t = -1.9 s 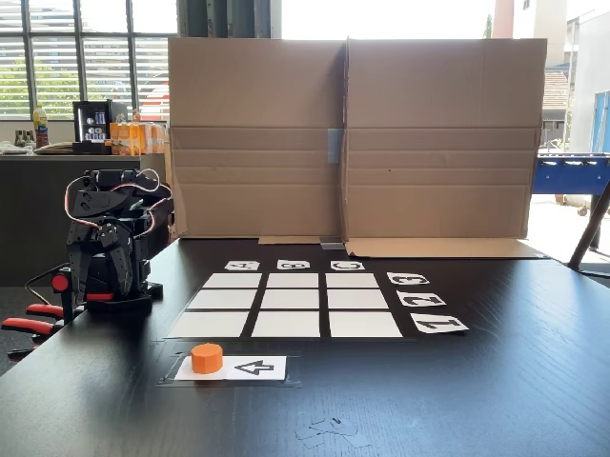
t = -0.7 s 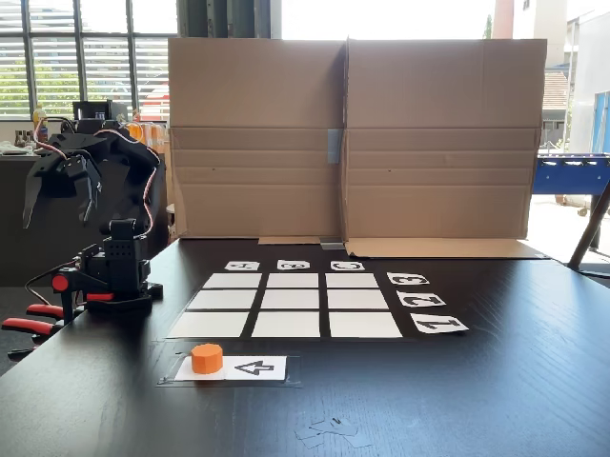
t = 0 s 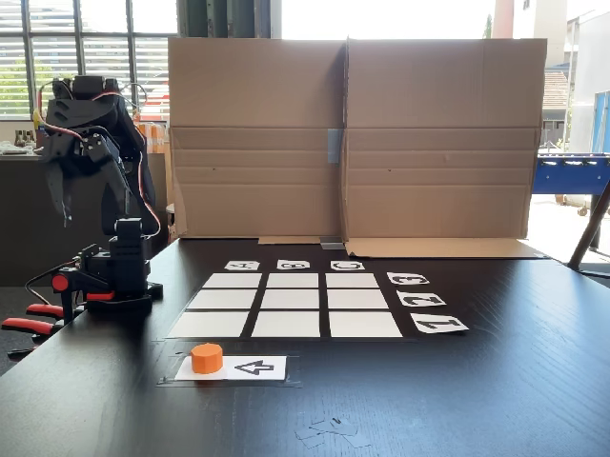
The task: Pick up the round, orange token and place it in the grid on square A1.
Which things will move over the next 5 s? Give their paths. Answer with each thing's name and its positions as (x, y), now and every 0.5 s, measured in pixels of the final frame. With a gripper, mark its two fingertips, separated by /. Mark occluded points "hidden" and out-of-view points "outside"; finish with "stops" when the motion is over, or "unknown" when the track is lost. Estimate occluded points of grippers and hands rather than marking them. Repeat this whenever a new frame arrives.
black robot gripper: (66, 227)/(127, 215) (98, 278)/(158, 268) (142, 300)/(198, 289) (175, 322)/(229, 309) (186, 338)/(239, 325) (182, 352)/(235, 339) (177, 362)/(231, 348) (177, 367)/(231, 355) (178, 368)/(230, 356) (179, 370)/(223, 360) (179, 370)/(215, 362)

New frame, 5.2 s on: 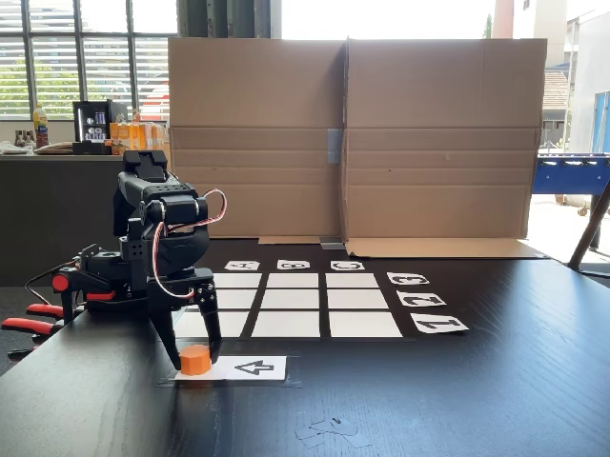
round orange token: (194, 360) (193, 314) (189, 247) (195, 243) (195, 265) (195, 288) (197, 305) (202, 310) (205, 315) stops
black robot gripper: (179, 370)/(213, 363) (177, 324)/(212, 317) (173, 256)/(207, 251) (180, 251)/(211, 245) (181, 274)/(211, 268) (182, 297)/(210, 290) (185, 314)/(211, 306) (190, 319)/(215, 312) (193, 323)/(218, 315) stops

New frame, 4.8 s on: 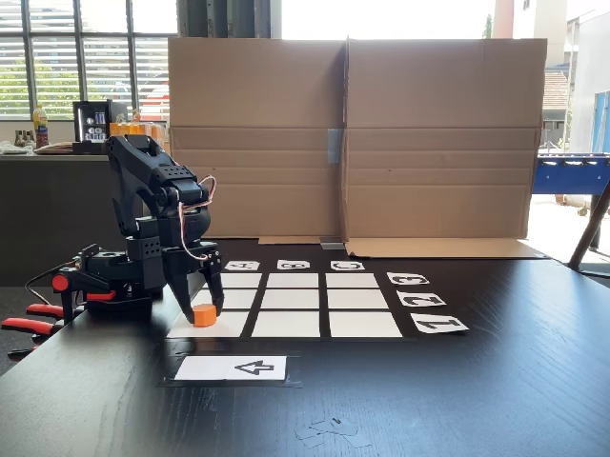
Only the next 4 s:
black robot gripper: (193, 324)/(218, 316) (193, 322)/(229, 310) (192, 303)/(235, 289) (170, 246)/(219, 236) (124, 185)/(179, 179) (81, 173)/(135, 166) (79, 238)/(130, 229) (78, 276)/(127, 266) (78, 299)/(126, 288)

